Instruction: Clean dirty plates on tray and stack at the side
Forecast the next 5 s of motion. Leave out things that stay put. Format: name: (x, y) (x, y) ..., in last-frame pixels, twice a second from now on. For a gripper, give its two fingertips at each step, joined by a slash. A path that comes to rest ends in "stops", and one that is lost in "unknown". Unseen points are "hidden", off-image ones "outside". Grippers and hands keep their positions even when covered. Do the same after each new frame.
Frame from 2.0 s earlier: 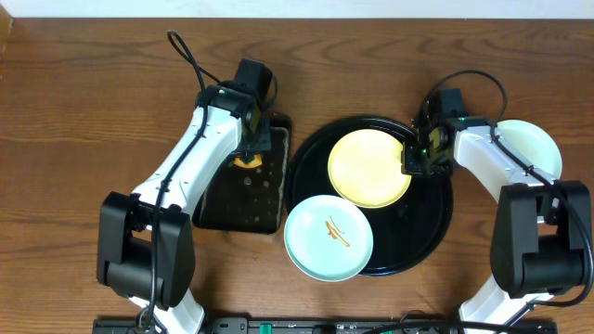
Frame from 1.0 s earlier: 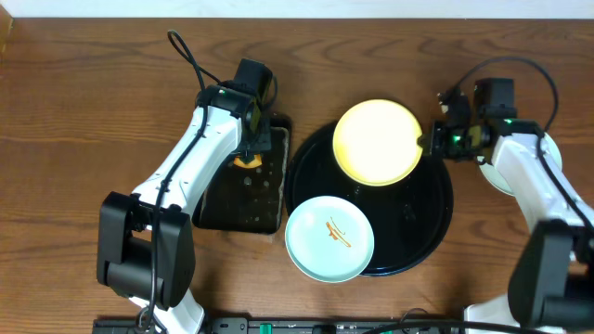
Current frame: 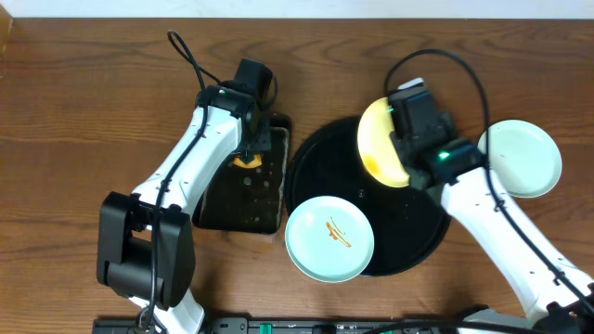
yellow plate: (394, 142) (411, 135) (440, 135) (495, 146) (518, 153) stops
orange and green sponge: (248, 155) (248, 155) (248, 155) (248, 155) (248, 155) (248, 155) (244, 163) (239, 171) (245, 172) stops
robot's left gripper: (244, 145)/(249, 145) (245, 145)/(249, 145) (245, 145)/(249, 145) (244, 145)/(249, 145) (244, 145)/(249, 145) (245, 144)/(249, 144) (239, 154)/(243, 154) (229, 169)/(251, 169) (236, 164)/(256, 164) (236, 155)/(262, 155) (248, 160)/(250, 160)
robot's right gripper: (426, 124)/(426, 124) (435, 114)/(435, 114) (470, 115)/(470, 115) (560, 139)/(560, 139) (567, 166)/(572, 169) (490, 164)/(500, 169) (457, 165)/(467, 168) stops

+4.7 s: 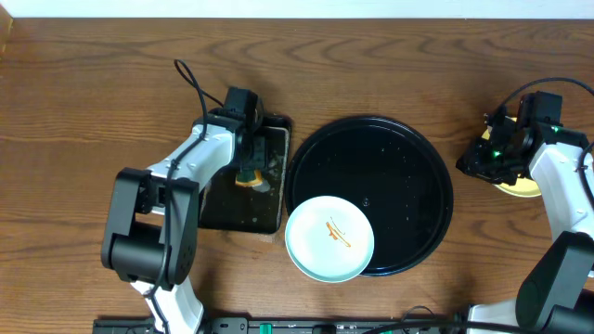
light blue plate: (329, 238) (329, 238) (329, 238) (329, 238) (329, 238) (329, 238) (329, 238) (329, 238) (329, 238) (328, 236) (330, 217)
orange and green sponge: (249, 173) (248, 170) (248, 166) (249, 156) (249, 158) (248, 168) stops
robot's left gripper: (239, 161)/(259, 161) (237, 152)/(260, 152) (231, 159)/(261, 158) (248, 174)/(250, 174) (234, 163)/(260, 162) (236, 161)/(261, 160) (249, 164)/(250, 164) (240, 164)/(259, 163) stops
robot's right gripper: (458, 164)/(468, 168) (458, 164)/(468, 168) (458, 164)/(468, 168) (458, 164)/(468, 168) (458, 164)/(468, 168) (458, 164)/(468, 168) (459, 163)/(468, 167) (422, 172)/(431, 173) (376, 212)/(385, 211) (362, 228)/(368, 227) (366, 207)/(366, 207)

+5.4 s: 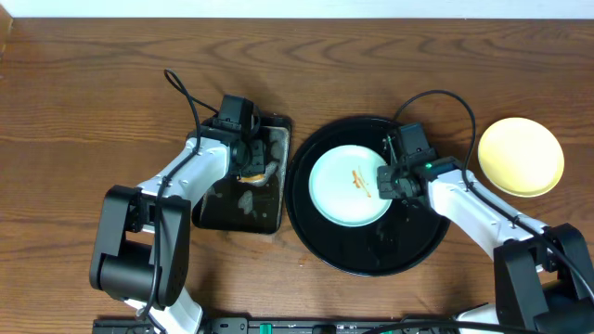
light blue plate: (350, 186) (357, 177) (356, 178) (357, 178) (358, 178) (361, 175) (365, 171) stops
robot's right gripper: (392, 181)/(392, 181) (394, 152)/(406, 147) (344, 180)/(357, 167) (325, 218)/(335, 201) (335, 213)/(338, 209) (332, 197)/(332, 197) (346, 210)/(346, 210) (339, 197)/(343, 195) (340, 189)/(346, 195) (346, 180)/(358, 202) (345, 192)/(355, 211)

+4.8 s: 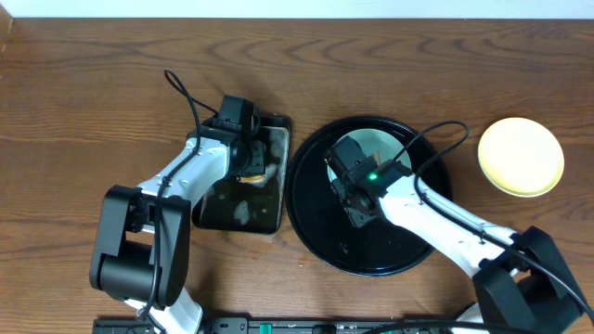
light blue plate: (368, 169) (368, 169) (363, 171) (343, 181) (346, 182) (354, 189) stops
orange and green sponge: (251, 167) (251, 167) (251, 167) (251, 167) (251, 167) (251, 167) (251, 167) (251, 167) (251, 166) (250, 163) (249, 153)
robot's left gripper: (240, 165)/(259, 164) (240, 165)/(259, 164) (240, 165)/(259, 164) (240, 166)/(259, 164) (240, 166)/(259, 164) (240, 166)/(259, 164) (240, 166)/(259, 164) (240, 166)/(259, 164) (240, 158)/(262, 156) (251, 155)/(252, 155) (246, 143)/(247, 142)
robot's right gripper: (344, 190)/(355, 209) (348, 191)/(357, 211) (353, 202)/(360, 213) (371, 209)/(371, 209) (382, 196)/(382, 196) (396, 187)/(396, 187) (395, 182)/(395, 182) stops

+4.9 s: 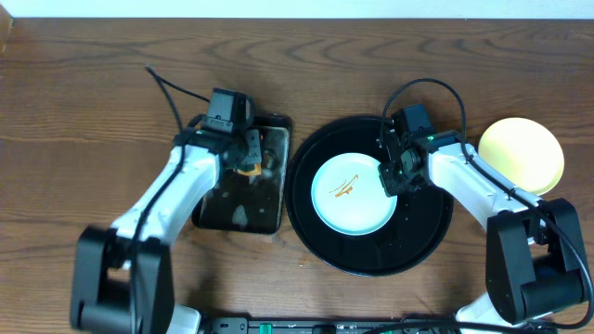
orange and green sponge: (249, 159) (249, 131) (243, 104) (242, 114) (262, 164) (304, 172) (345, 180) (355, 184) (353, 190) (332, 188) (303, 177)
robot's left gripper: (247, 147)/(248, 147) (245, 124)/(247, 124) (237, 92)/(239, 92) (234, 113)/(235, 112) (252, 153)/(253, 152) (289, 146)/(290, 146) (347, 171)/(348, 171) (357, 177)/(358, 177) (353, 185)/(354, 185) (330, 181)/(332, 181) (318, 169)/(320, 169)

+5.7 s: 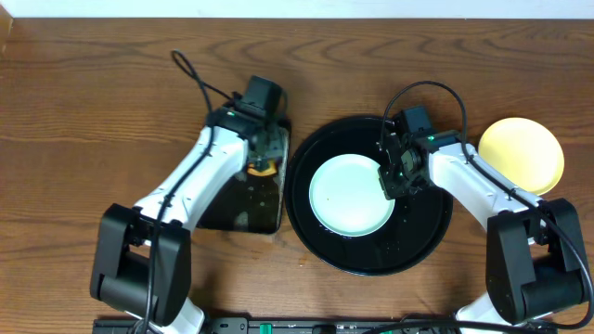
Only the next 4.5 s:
light blue plate: (352, 195) (346, 200) (339, 205) (336, 204) (345, 186) (370, 173) (387, 180) (378, 181) (370, 182) (366, 181)
robot's right gripper: (391, 187)/(391, 187) (390, 193)/(390, 193) (380, 198)/(380, 198) (371, 195)/(371, 195) (383, 180)/(383, 180) (408, 166)/(408, 166) (433, 176)/(433, 176) (416, 167)/(416, 167) (411, 177)/(411, 177) (408, 173)/(408, 173)

